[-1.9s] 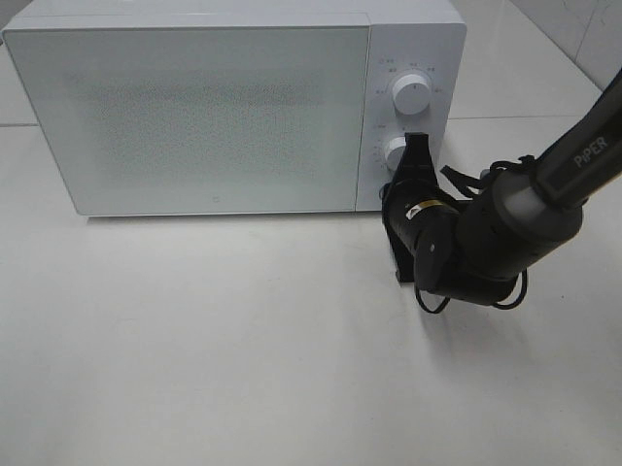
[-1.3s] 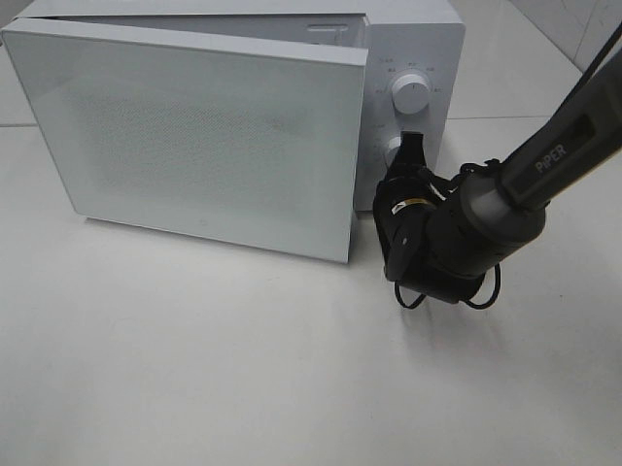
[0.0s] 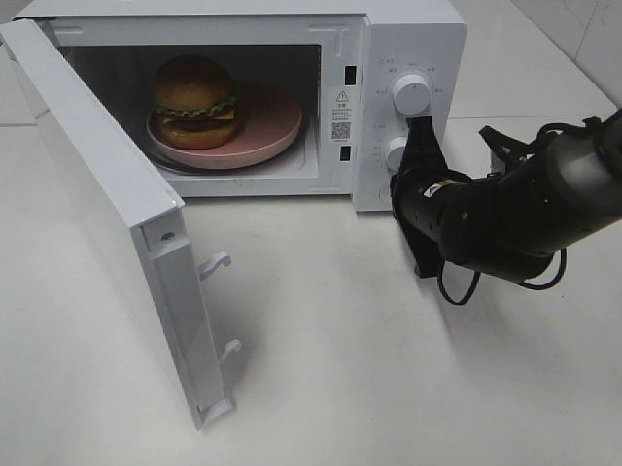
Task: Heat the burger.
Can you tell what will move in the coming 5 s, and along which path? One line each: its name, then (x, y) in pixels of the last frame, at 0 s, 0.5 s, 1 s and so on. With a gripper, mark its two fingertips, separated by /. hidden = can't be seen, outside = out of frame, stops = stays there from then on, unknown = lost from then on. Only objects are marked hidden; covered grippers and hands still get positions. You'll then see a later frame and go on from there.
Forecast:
right gripper: (397, 186)/(397, 193) (391, 216)/(393, 222) (387, 246)/(390, 260) (425, 289)/(424, 307) (486, 340)/(484, 355) (469, 307)/(481, 316) (452, 275)/(479, 278) (435, 243)/(476, 239) (355, 204)/(381, 202) (300, 200)/(319, 194) (271, 181)/(277, 192)

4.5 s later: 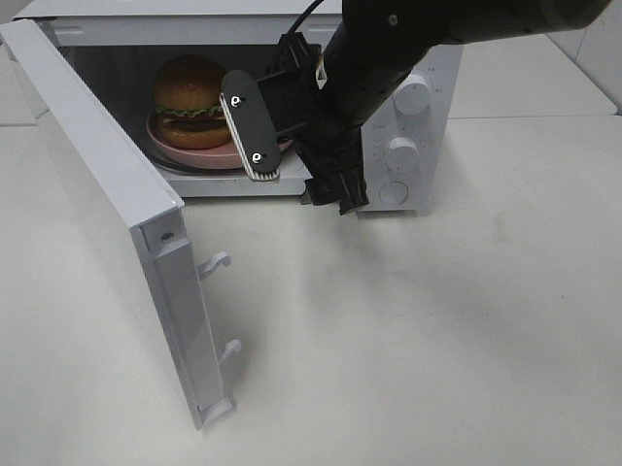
burger: (195, 102) (195, 102) (195, 102) (195, 102) (196, 103) (196, 107) (197, 110) (196, 111) (194, 107) (201, 126) (236, 145)
pink plate: (224, 125) (224, 125) (224, 125) (224, 125) (225, 127) (226, 130) (228, 133) (228, 134) (225, 132) (238, 151) (274, 173)
right gripper: (300, 200)/(319, 194) (271, 181)/(277, 192) (262, 169)/(263, 186) (257, 157)/(257, 179) (255, 152)/(253, 176) (255, 156)/(253, 177) (255, 160)/(253, 179) (258, 162)/(256, 179) (264, 161)/(264, 176) (287, 187)/(290, 200) (321, 214)/(326, 227)

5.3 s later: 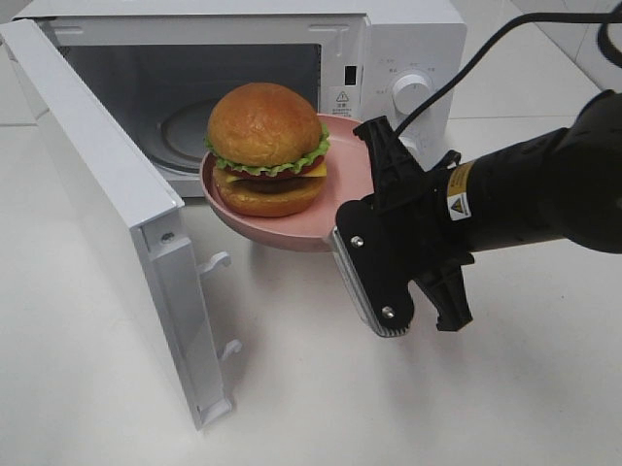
burger: (267, 149) (313, 158) (366, 177) (437, 187) (517, 177) (586, 166) hidden hidden hidden hidden hidden
pink plate: (302, 183) (350, 196) (409, 219) (486, 237) (564, 231) (620, 223) (620, 230) hidden hidden (620, 335) (620, 335)
right gripper: (346, 226)/(352, 241) (395, 255)/(405, 274) (454, 283)/(466, 308) (522, 305)/(532, 332) (571, 297)/(579, 326) outside outside outside outside (610, 354)/(605, 377) (605, 354)/(593, 382)

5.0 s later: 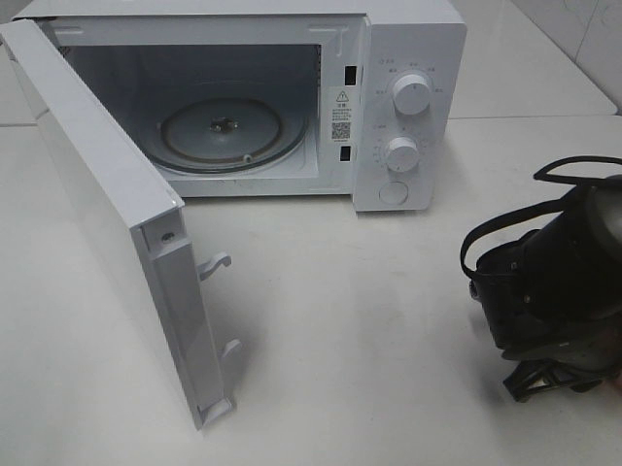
right gripper: (605, 354)/(593, 382) (594, 334)/(570, 372) (584, 313)/(548, 362) (577, 301)/(535, 356) outside outside outside outside outside outside outside

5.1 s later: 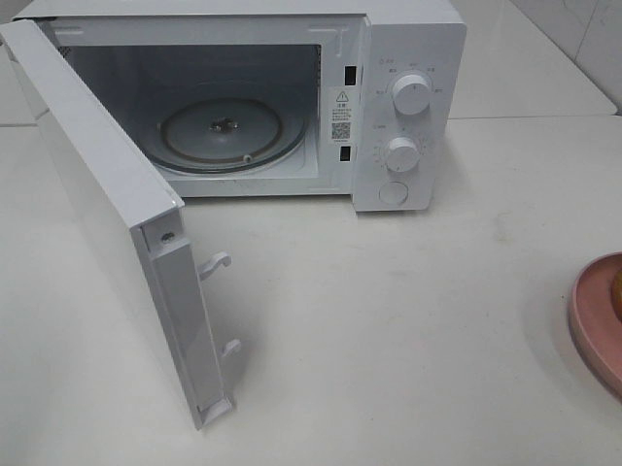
white microwave door: (113, 214) (113, 214) (113, 214) (113, 214) (124, 207) (153, 190) (185, 155) (198, 132) (201, 124) stops
left gripper: outside outside outside outside (31, 195)/(35, 214) (105, 165)/(110, 180) (170, 138)/(175, 151) (226, 118)/(232, 129) (259, 115)/(266, 124) (273, 117)/(281, 126) (281, 163)/(290, 175)

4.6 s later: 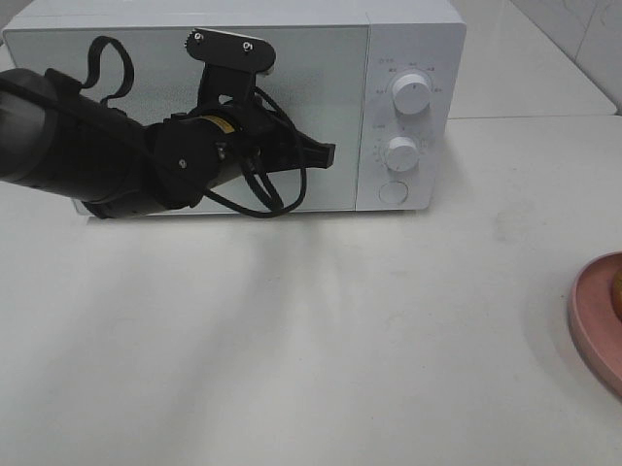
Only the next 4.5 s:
left gripper: (276, 117)/(284, 126) (282, 174)/(292, 187) (288, 231)/(301, 248) (195, 261)/(206, 276) outside outside outside outside outside outside

